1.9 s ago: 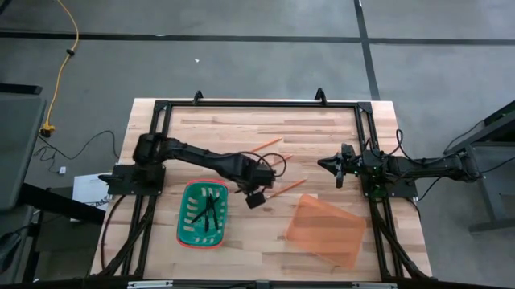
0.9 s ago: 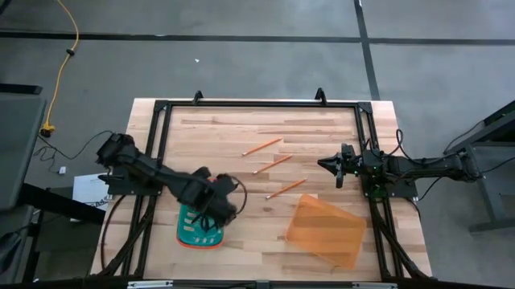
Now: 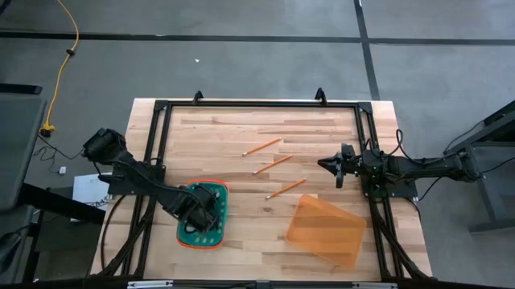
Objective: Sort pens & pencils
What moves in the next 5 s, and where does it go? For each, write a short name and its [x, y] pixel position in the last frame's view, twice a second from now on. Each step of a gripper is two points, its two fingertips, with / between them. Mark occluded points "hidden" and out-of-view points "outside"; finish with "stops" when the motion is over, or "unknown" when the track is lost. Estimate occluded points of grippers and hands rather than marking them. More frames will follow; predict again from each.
robot's left gripper: [205, 208]/[206, 209] [202, 207]/[206, 210] [205, 185]/[210, 190] [203, 165]/[205, 167] [218, 156]/[218, 156] [219, 163]/[219, 163] [212, 165]/[212, 165] [208, 168]/[208, 168] stops
robot's right gripper: [317, 163]/[317, 162] [317, 163]/[317, 162] [317, 163]/[317, 162] [317, 163]/[317, 162] [317, 163]/[317, 162] [317, 163]/[317, 162] [317, 163]/[317, 162] [317, 163]/[317, 162] [317, 161]/[317, 160] [322, 145]/[322, 144] [319, 147]/[319, 146]

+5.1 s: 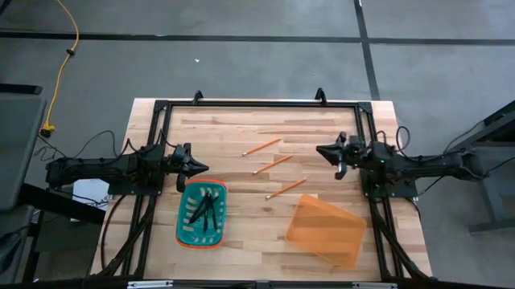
robot's right gripper: [315, 149]/[315, 148] [292, 153]/[292, 153] [279, 162]/[281, 156] [278, 165]/[279, 158] [276, 169]/[275, 162] [276, 168]/[276, 164] [277, 166]/[277, 166] [279, 162]/[279, 162] [277, 165]/[277, 165] [285, 179]/[285, 179] [294, 201]/[294, 201]

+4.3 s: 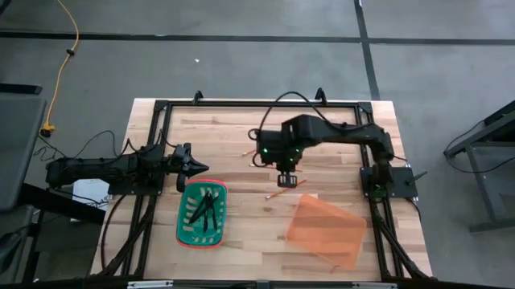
orange pencil: [276, 168] hidden hidden hidden [326, 227] stops
robot's right gripper: [281, 170]/[281, 170] [291, 192]/[291, 192] [308, 212]/[308, 212] [324, 230]/[324, 230] [329, 231]/[329, 231] [327, 233]/[329, 229] [313, 229]/[315, 225] [290, 208]/[291, 203] [284, 195]/[284, 185] stops

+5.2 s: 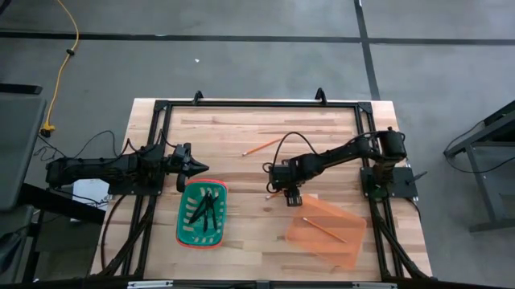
orange pencil: [286, 189] [286, 186] [286, 183] [287, 182] [293, 189] hidden [323, 227] [325, 225] [329, 220] [331, 216] [332, 214]
robot's right gripper: [286, 193]/[285, 185] [287, 190]/[287, 190] [284, 186]/[284, 186] [283, 181]/[283, 181] [293, 201]/[293, 201] [301, 214]/[301, 214] [317, 229]/[317, 229] [321, 230]/[321, 230] [329, 227]/[329, 227] [325, 229]/[325, 229] [325, 229]/[326, 226]

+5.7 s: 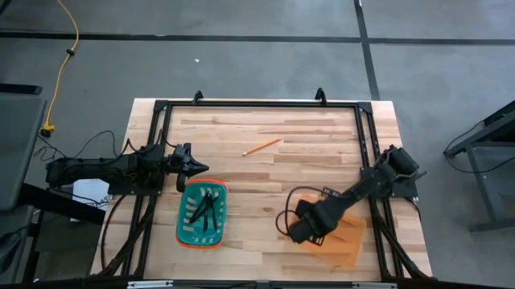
robot's right gripper: [322, 219]/[324, 213] [307, 190]/[308, 185] [285, 169]/[285, 164] [273, 149]/[273, 144] [267, 146]/[267, 141] [262, 148]/[261, 143] [260, 151]/[259, 146] [261, 151]/[260, 147] [261, 148]/[261, 148] [264, 144]/[264, 144] [265, 144]/[265, 144]

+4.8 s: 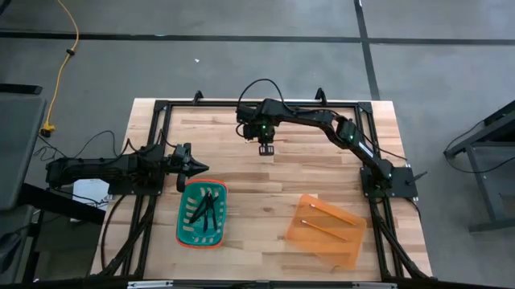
orange pencil: [266, 140] [268, 144] [271, 154] [278, 177] [284, 199] hidden hidden hidden [327, 222] stops
robot's right gripper: [265, 143]/[265, 143] [267, 146]/[267, 146] [269, 154]/[269, 154] [272, 175]/[272, 175] [277, 199]/[277, 199] [285, 217]/[285, 217] [306, 220]/[306, 220] [322, 221]/[322, 221] [326, 219]/[326, 219] [325, 222]/[325, 222] [323, 223]/[323, 223]

